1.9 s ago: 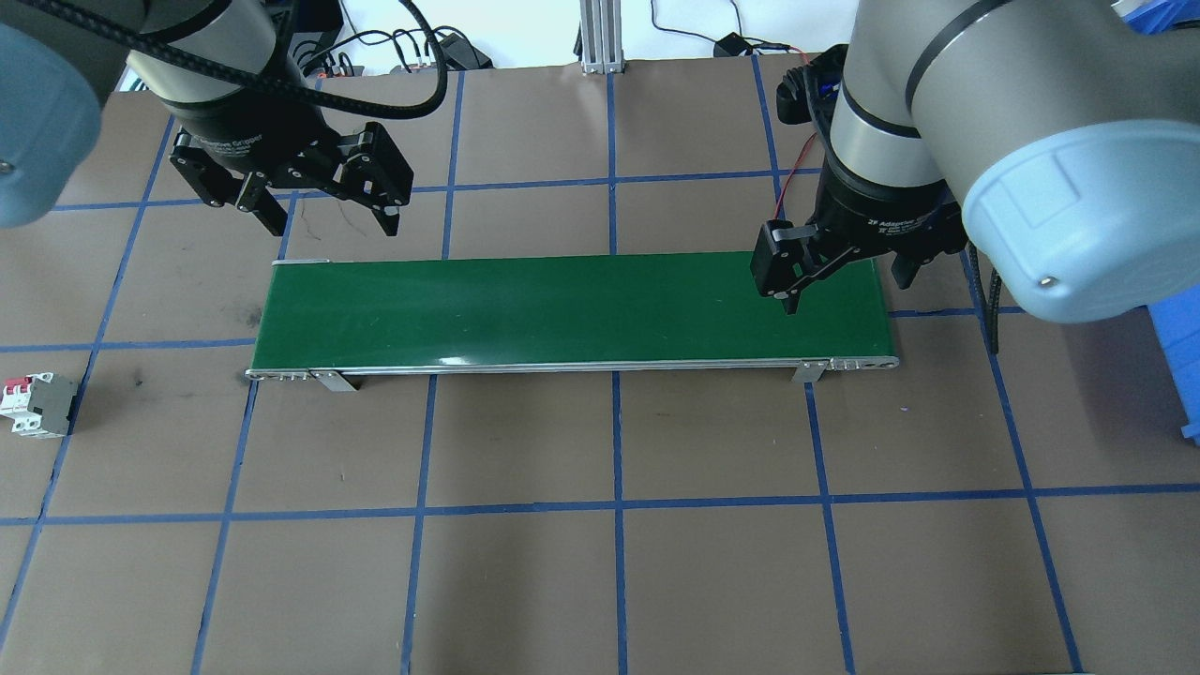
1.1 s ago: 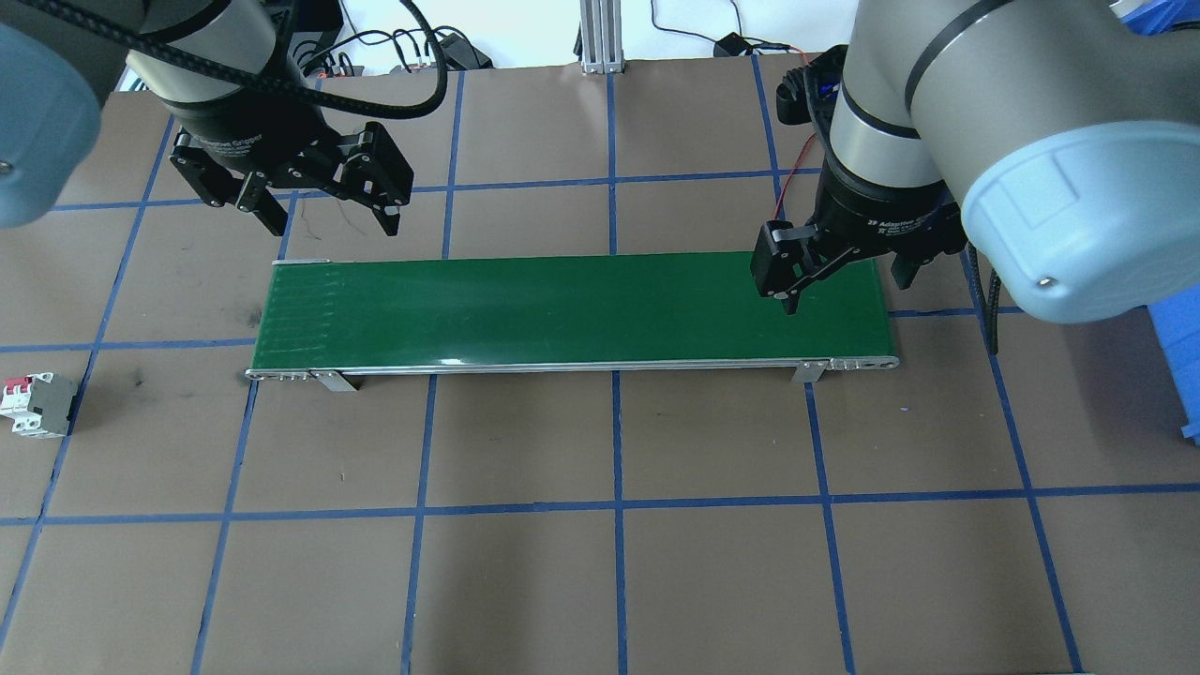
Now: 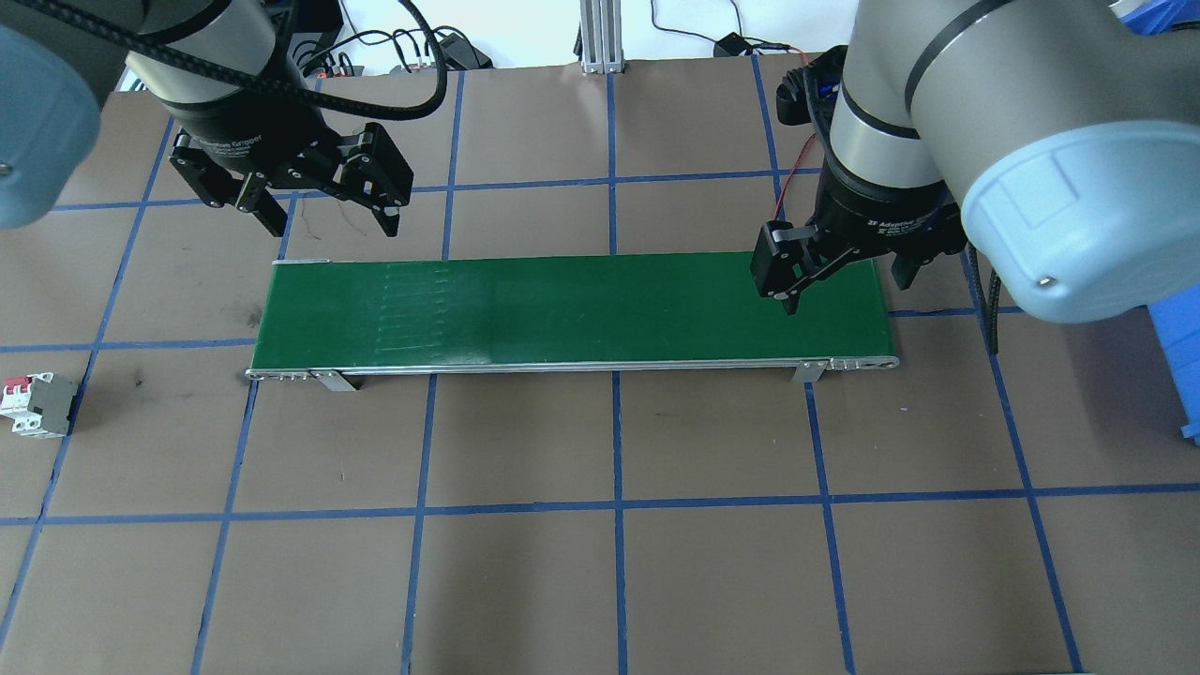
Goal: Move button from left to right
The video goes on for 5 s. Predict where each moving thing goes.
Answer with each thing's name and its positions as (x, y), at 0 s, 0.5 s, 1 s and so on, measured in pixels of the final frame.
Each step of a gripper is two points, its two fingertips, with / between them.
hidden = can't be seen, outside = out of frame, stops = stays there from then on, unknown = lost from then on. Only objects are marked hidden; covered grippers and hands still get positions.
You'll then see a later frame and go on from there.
left gripper: (279, 232)/(392, 232) (273, 231)/(386, 230) (113, 229)/(223, 199) outside outside outside outside outside outside outside outside

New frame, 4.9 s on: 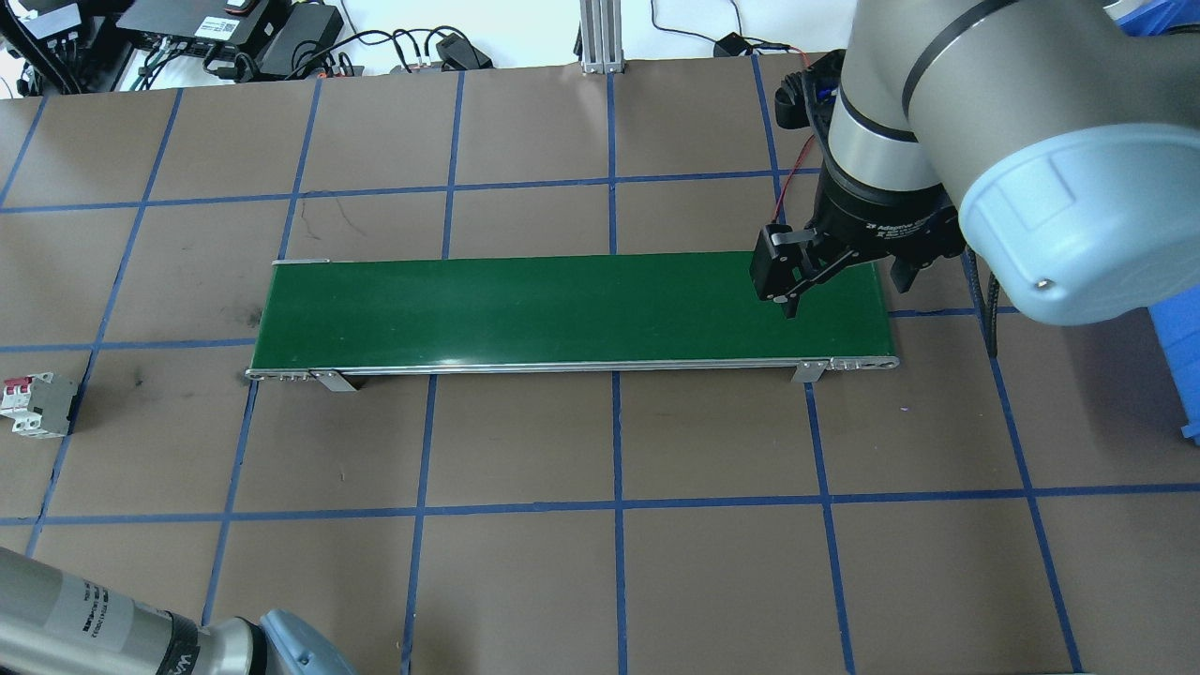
green push button with white and orange base: hidden hidden hidden (37, 268) (51, 257) (101, 240) (186, 236) (254, 245) (293, 272) (312, 287) (324, 295)
left gripper: outside outside outside (6, 270)/(43, 253) (22, 261)/(59, 243) (76, 247)/(111, 226) (168, 242)/(197, 217) (243, 248)/(262, 225) (283, 274)/(296, 250) (303, 289)/(314, 265) (314, 297)/(326, 275)
right gripper: (789, 315)/(904, 291) (789, 315)/(904, 291) (789, 315)/(904, 291) (789, 315)/(904, 291) (789, 315)/(904, 291) (789, 315)/(904, 291) (789, 316)/(903, 292) (789, 319)/(901, 295) (781, 315)/(891, 292) (778, 296)/(877, 279) (788, 277)/(872, 267)

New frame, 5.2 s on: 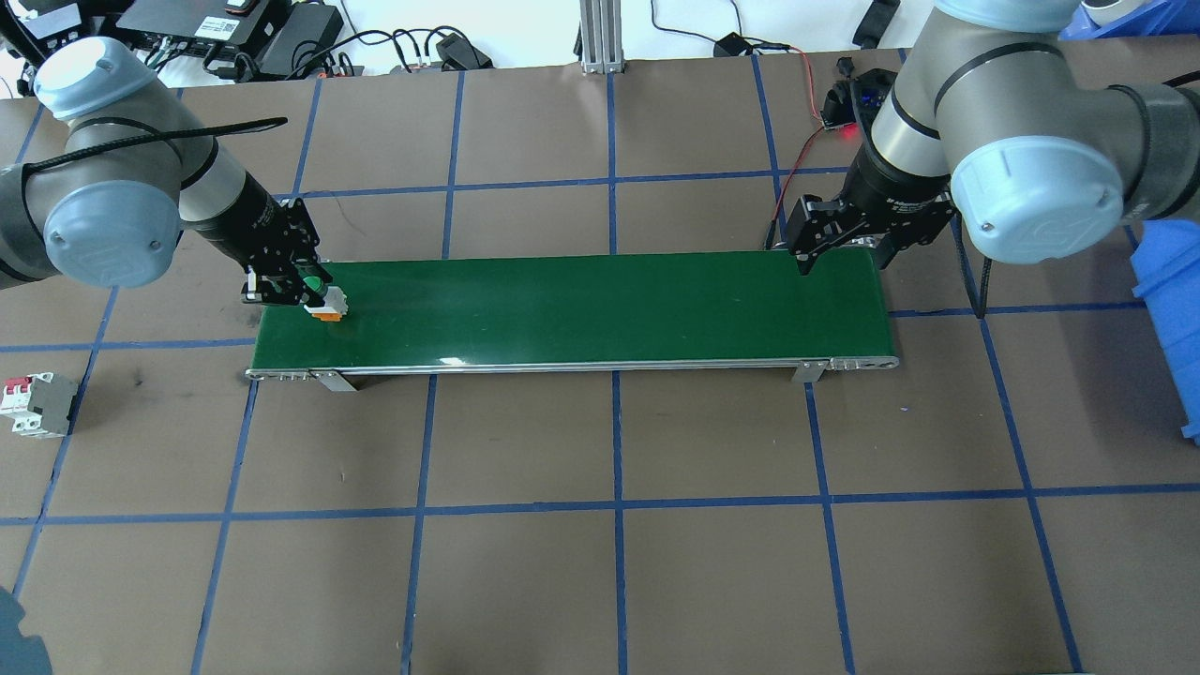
green push button with white and orange base: (326, 300) (329, 302) (380, 304) (434, 304) (489, 302) (541, 302) (594, 299) (649, 298) (702, 297) (754, 296) (802, 293)
left gripper: (317, 302)/(328, 279) (319, 304)/(332, 281) (319, 319)/(343, 259) (286, 326)/(333, 261) (225, 297)/(307, 241) (202, 236)/(306, 196) (233, 210)/(344, 190) (258, 209)/(369, 197) stops
right gripper: (804, 272)/(883, 266) (804, 268)/(885, 264) (804, 260)/(885, 256) (801, 245)/(880, 242) (787, 240)/(864, 238) (778, 237)/(855, 240) (753, 232)/(833, 242) (720, 238)/(800, 252) (694, 256)/(771, 270) (718, 290)/(780, 291) (781, 299)/(824, 293)

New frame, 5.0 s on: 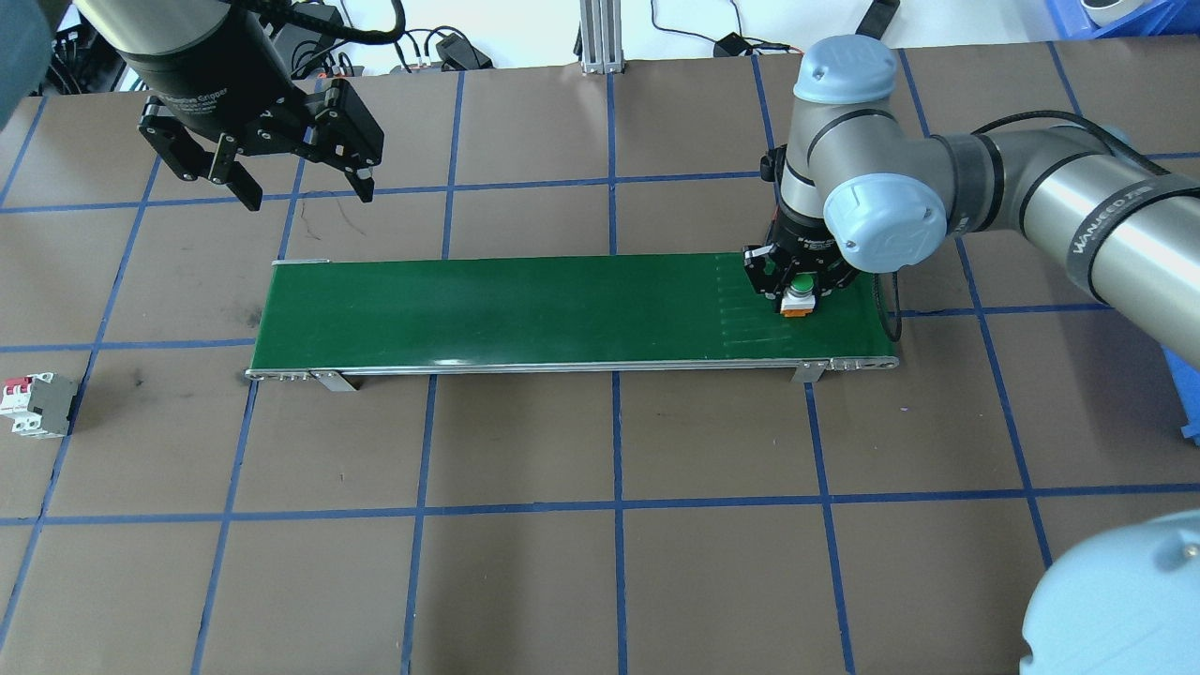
green push button with white and orange base: (799, 294) (934, 230) (1084, 210) hidden hidden hidden hidden hidden hidden hidden hidden
right gripper: (778, 300)/(821, 294) (911, 241)/(954, 222) (1095, 233)/(1132, 209) (1177, 246)/(1198, 225) outside outside outside outside outside outside (1044, 195)/(1136, 150)

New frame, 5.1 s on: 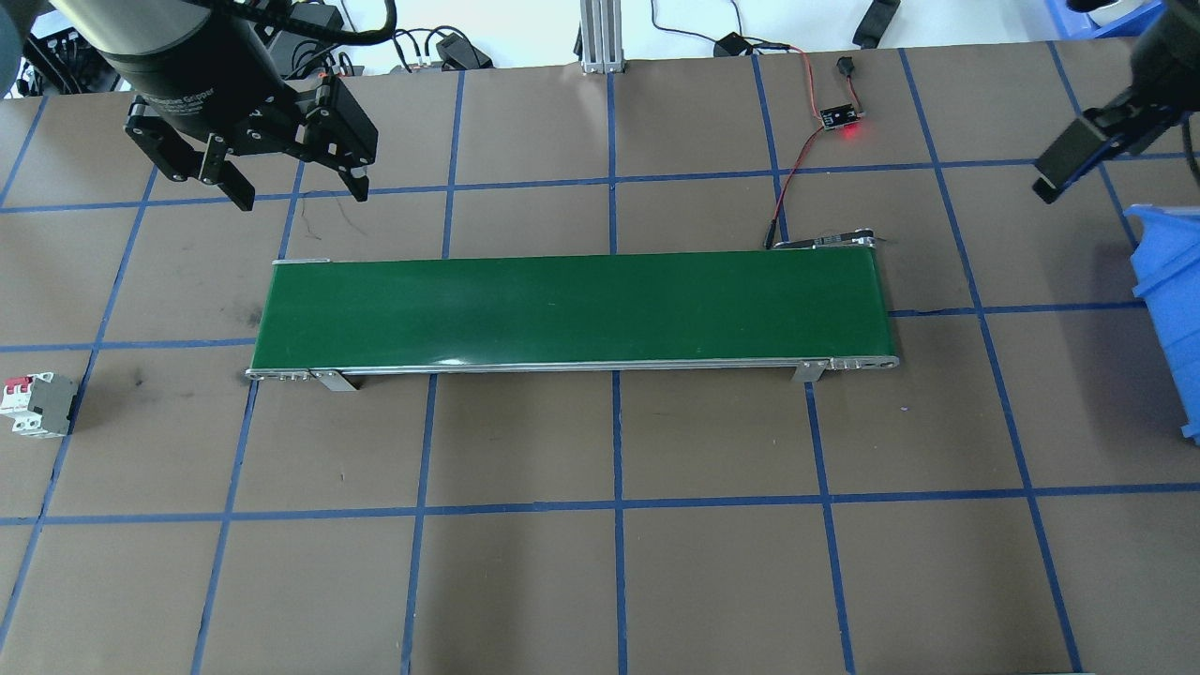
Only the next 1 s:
right gripper: (1044, 195)/(1136, 150) (899, 229)/(1002, 190) (876, 232)/(981, 193)

